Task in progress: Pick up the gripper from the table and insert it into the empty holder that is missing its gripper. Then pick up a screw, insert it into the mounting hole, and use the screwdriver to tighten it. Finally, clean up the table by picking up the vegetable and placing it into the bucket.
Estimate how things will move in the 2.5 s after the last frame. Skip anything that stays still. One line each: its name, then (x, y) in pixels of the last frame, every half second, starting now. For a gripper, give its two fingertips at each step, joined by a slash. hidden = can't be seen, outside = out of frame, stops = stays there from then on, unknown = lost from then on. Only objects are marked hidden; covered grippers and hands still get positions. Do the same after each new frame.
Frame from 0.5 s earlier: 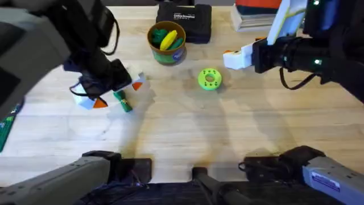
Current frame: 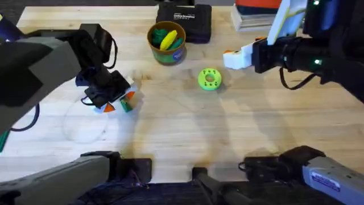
green toy vegetable bundle: (122, 101) (122, 103) (121, 93) (147, 57) (162, 38) (162, 43)
left gripper: (115, 109)/(128, 98) (121, 108)/(126, 104) (119, 98)/(125, 94) (145, 60)/(150, 56) (158, 40)/(170, 34) (151, 46)/(177, 35)

